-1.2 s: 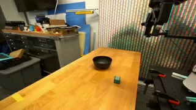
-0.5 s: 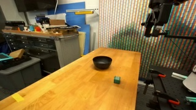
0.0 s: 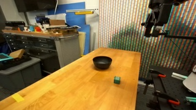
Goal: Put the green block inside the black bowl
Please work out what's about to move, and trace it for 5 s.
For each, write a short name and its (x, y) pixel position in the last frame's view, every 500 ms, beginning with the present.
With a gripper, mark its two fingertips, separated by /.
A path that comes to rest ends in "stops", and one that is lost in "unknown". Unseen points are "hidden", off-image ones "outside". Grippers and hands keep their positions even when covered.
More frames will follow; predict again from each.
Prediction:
gripper: (146, 36)/(153, 37) (144, 38)/(151, 40) (135, 47)/(138, 50) (127, 54)/(128, 59) (124, 61)/(125, 67) (122, 66)/(122, 73) (120, 71)/(120, 78) (121, 75)/(120, 81) (120, 78)/(120, 84) (119, 81)/(119, 84) (118, 80)/(118, 83)

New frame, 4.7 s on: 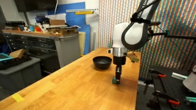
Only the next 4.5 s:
green block: (115, 80) (114, 79) (111, 70) (108, 61) (104, 53) (103, 54) (101, 58) (100, 60) (102, 63) (103, 64)
gripper: (118, 80)/(118, 84) (117, 79)/(117, 82) (113, 71)/(112, 74) (111, 62)/(110, 64) (107, 54)/(105, 55) (106, 55)/(104, 55) (105, 60)/(102, 60) (104, 61)/(102, 62) (105, 60)/(100, 61) (104, 56)/(99, 57)

